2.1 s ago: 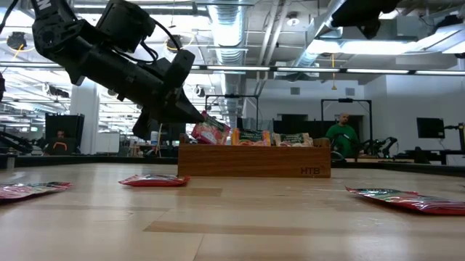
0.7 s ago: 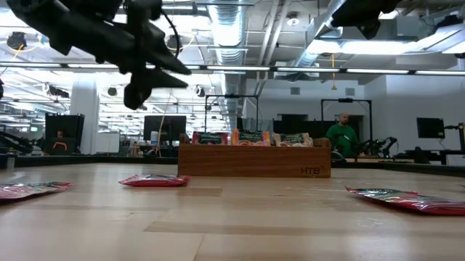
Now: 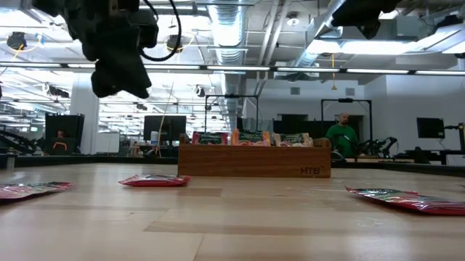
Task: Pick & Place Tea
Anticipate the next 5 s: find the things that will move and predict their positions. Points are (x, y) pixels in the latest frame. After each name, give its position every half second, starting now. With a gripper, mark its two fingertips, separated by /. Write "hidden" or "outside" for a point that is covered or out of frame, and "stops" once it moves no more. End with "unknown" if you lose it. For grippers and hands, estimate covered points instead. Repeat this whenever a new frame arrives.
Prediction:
red tea packet: (155, 181) (155, 181) (155, 181) (155, 181) (154, 180) (152, 179) (151, 179) (152, 178) (151, 176) (149, 158) (175, 122)
robot's left gripper: (148, 95)/(149, 86) (157, 115)/(156, 107) (148, 160)/(146, 156) (149, 165)/(148, 163) (135, 184)/(134, 183) (133, 171)/(132, 171) (146, 165)/(145, 164) (133, 190)/(131, 191) (132, 187)/(131, 187) (137, 150)/(137, 150) (163, 90)/(163, 90)

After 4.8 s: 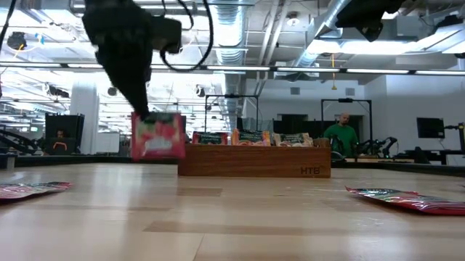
red tea packet: (158, 136) (201, 101) (210, 127) (209, 130) (209, 135) (209, 141) (209, 150) stops
robot's left gripper: (144, 117)/(144, 117) (187, 86)/(187, 86) (199, 113)/(199, 113) (199, 115)/(199, 115) (200, 115)/(200, 115) (202, 124)/(201, 124) (203, 114)/(202, 117) (144, 88)/(140, 80) (62, 136)/(45, 131) (64, 161)/(45, 160) (53, 182)/(35, 183)

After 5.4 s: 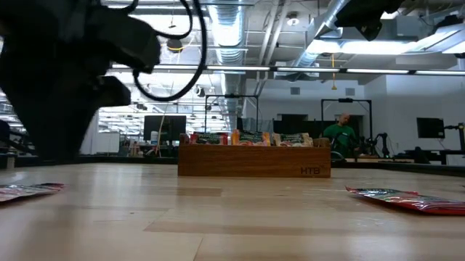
red tea packet: (15, 192) (20, 192) (25, 192) (32, 191) (45, 188) (59, 185) (75, 178) (103, 156) (130, 133) (172, 120) (210, 116)
robot's left gripper: (67, 159)/(51, 157) (50, 162)/(32, 161) (37, 180)/(18, 182) (77, 178)/(65, 181) (110, 165)/(105, 166) (111, 158)/(103, 158) (105, 185)/(96, 189) (109, 186)/(108, 186) (129, 128)/(129, 128) (197, 82)/(197, 82) (212, 103)/(212, 103)

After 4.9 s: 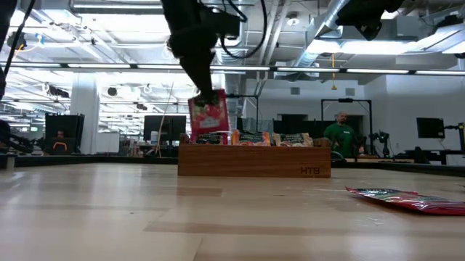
red tea packet: (209, 112) (212, 126) (210, 128) (211, 128) (211, 143) (211, 151) stops
robot's left gripper: (210, 98)/(210, 98) (209, 116)/(209, 116) (212, 116)/(212, 116) (213, 115)/(213, 115) (213, 116)/(213, 116) (198, 94)/(199, 95) (204, 74)/(205, 72) (203, 96)/(204, 95) stops
robot's right gripper: (338, 18)/(336, 24) (338, 18)/(336, 24) (338, 18)/(336, 24) (338, 18)/(336, 24) (338, 18)/(336, 24) (350, 10)/(346, 17) (454, 38)/(445, 49) outside outside outside outside

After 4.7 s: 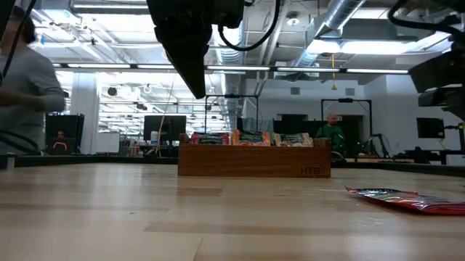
red tea packet: hidden hidden hidden hidden hidden hidden (411, 119) (350, 97) (301, 79) (296, 77) (292, 74)
robot's left gripper: (199, 97)/(200, 96) (199, 97)/(200, 97) (199, 97)/(199, 97) (200, 97)/(200, 97) (200, 97)/(200, 97) (201, 97)/(202, 96) (229, 90)/(229, 90) (279, 59)/(281, 57) (286, 54)/(289, 50) (291, 50)/(294, 46) (291, 52)/(294, 48)
robot's right gripper: outside outside outside outside outside outside (433, 103)/(433, 103) (352, 72)/(352, 72) (330, 67)/(330, 67) (328, 67)/(328, 67) (320, 64)/(320, 64)

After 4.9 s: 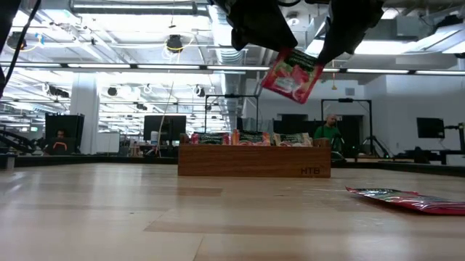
red tea packet: (292, 75) (290, 73) (278, 88) (229, 104) (221, 114) (214, 123) (211, 127) (210, 132) (209, 149) stops
robot's left gripper: (291, 51)/(294, 46) (292, 51)/(292, 51) (280, 63)/(280, 63) (234, 84)/(234, 84) (214, 93)/(214, 93) (211, 101)/(211, 101) (210, 108)/(210, 108) (210, 108)/(210, 108) (206, 110)/(210, 109) (198, 77)/(202, 75) (180, 80)/(183, 77)
robot's right gripper: (321, 65)/(321, 65) (318, 63)/(318, 63) (330, 62)/(328, 65) (368, 42)/(365, 45) (374, 33)/(372, 37) (372, 33)/(371, 37) (371, 32)/(370, 36) (370, 31)/(369, 35) (369, 31)/(368, 35) (376, 59)/(371, 63) (398, 132)/(388, 132)

